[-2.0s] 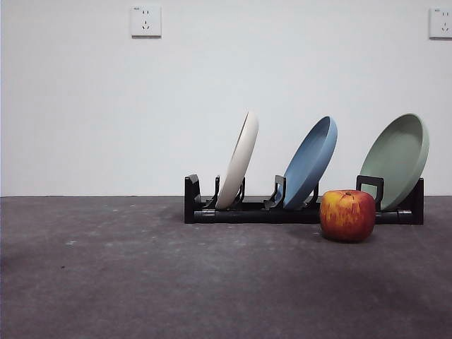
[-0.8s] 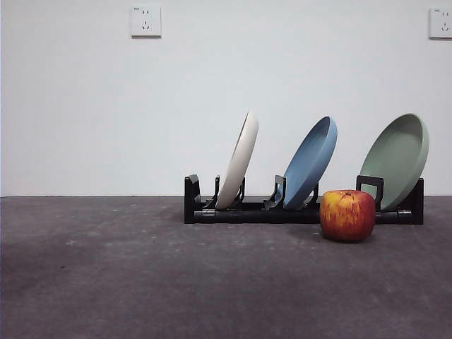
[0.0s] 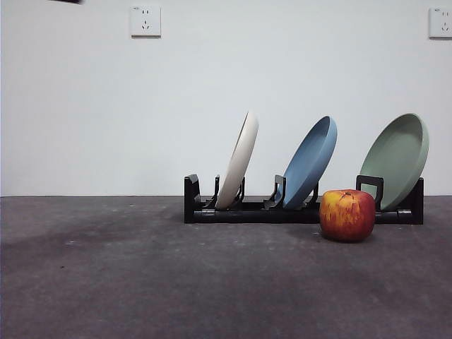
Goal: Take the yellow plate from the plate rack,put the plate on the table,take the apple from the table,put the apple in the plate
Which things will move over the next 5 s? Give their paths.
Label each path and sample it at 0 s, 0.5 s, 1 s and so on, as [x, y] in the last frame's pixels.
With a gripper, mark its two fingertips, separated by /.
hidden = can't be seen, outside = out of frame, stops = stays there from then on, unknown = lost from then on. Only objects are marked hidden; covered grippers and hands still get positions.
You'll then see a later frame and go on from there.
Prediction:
pale cream plate: [237, 160] [237, 160] [237, 160] [237, 160] [233, 135] [206, 105] [195, 166] [221, 244] [225, 251] stops
left gripper: outside [195, 60]/[238, 36] [223, 135]/[266, 125] [244, 142]/[263, 137] [253, 109]/[250, 105] [232, 83]/[231, 76] [228, 170]/[229, 155] [255, 275]/[260, 247] [266, 294]/[272, 260] outside outside

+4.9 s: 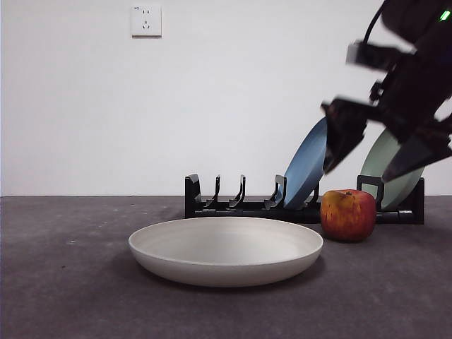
red and yellow apple: [347, 215] [348, 215] [347, 213] [282, 162] [251, 228] stops
right gripper: [326, 172]/[383, 180] [316, 218]/[376, 215] [319, 215]/[369, 211] [251, 159]/[302, 161] [219, 230]/[280, 220] [219, 229]/[280, 219] [217, 187]/[281, 193] [321, 67]/[391, 104] outside outside outside

